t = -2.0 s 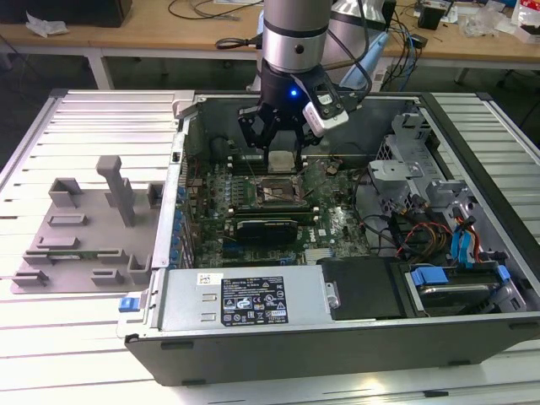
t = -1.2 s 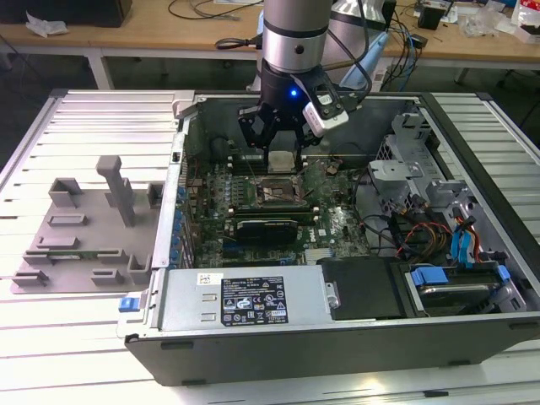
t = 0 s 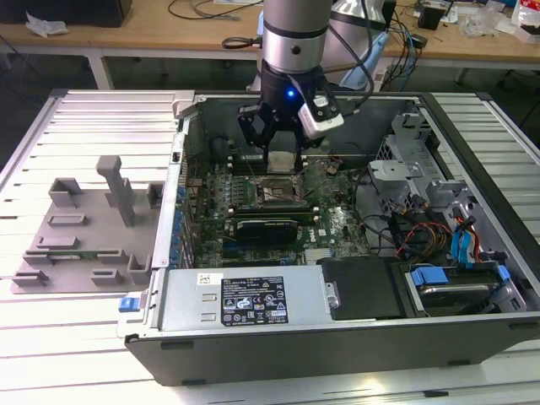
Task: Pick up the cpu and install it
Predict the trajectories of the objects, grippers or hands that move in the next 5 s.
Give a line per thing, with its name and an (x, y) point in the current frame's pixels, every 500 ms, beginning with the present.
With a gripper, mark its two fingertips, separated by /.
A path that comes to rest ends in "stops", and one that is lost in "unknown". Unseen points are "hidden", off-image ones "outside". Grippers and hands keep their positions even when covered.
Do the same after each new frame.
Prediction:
gripper: (294, 165)/(267, 164) (294, 166)/(268, 163) (294, 167)/(268, 163) (294, 169)/(269, 162) (293, 171)/(270, 161) (292, 173)/(272, 161) (291, 175)/(273, 160) (290, 176)/(274, 160) (289, 177)/(275, 160) stops

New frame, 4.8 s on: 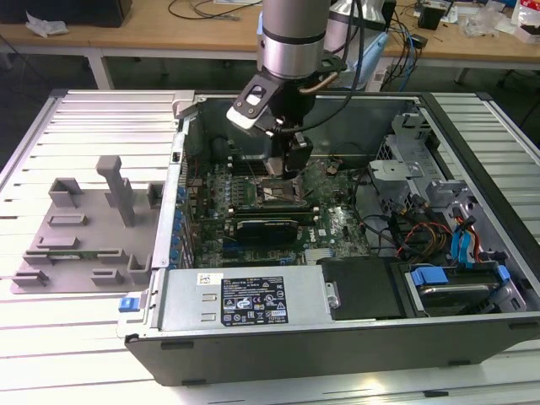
square silver CPU: (279, 166) (280, 167) (280, 167) (280, 169) (280, 170) (280, 171) (280, 173) (279, 175) (279, 179) stops
gripper: (286, 179)/(278, 161) (285, 180)/(280, 161) (285, 180)/(280, 162) (285, 182)/(280, 163) (284, 183)/(280, 164) (284, 184)/(280, 165) (283, 186)/(279, 167) (283, 189)/(279, 170) (282, 193)/(279, 174) stops

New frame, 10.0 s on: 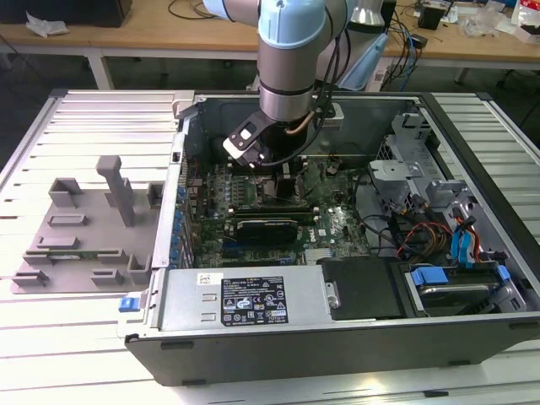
gripper: (280, 201)/(277, 181) (281, 198)/(278, 177) (280, 195)/(278, 182) (279, 189)/(279, 188) (279, 189)/(279, 189) (278, 187)/(278, 187) (277, 188)/(277, 188) (277, 189)/(277, 189) (277, 189)/(277, 189) (277, 189)/(277, 188) (278, 183)/(278, 183)

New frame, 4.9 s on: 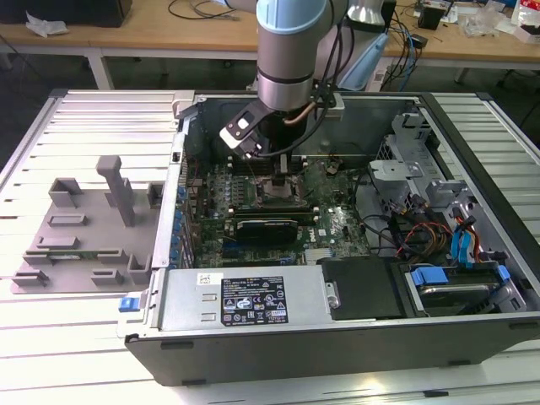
gripper: (278, 184)/(278, 184) (278, 178)/(278, 178) (279, 177)/(279, 177) (279, 178)/(279, 177) (279, 178)/(279, 177) (279, 177)/(279, 177) (279, 173)/(279, 173) (280, 169)/(280, 169) (280, 167)/(280, 167) (280, 164)/(280, 164) (281, 161)/(281, 161)

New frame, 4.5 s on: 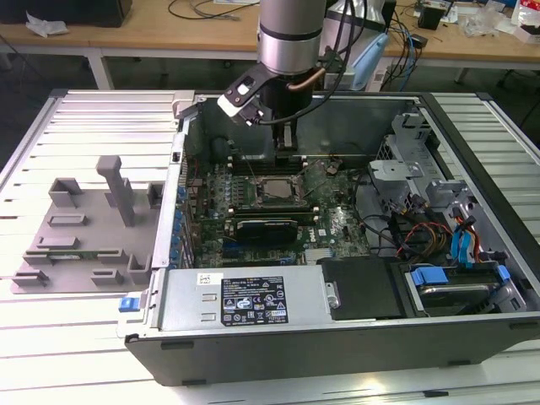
gripper: (280, 164)/(280, 164) (281, 161)/(281, 161) (281, 161)/(281, 161) (281, 161)/(281, 161) (287, 161)/(287, 161) (302, 161)/(302, 160) (323, 160)/(323, 160) (334, 160)/(334, 160) (334, 163)/(334, 163) (335, 167)/(335, 167) (334, 171)/(334, 171)

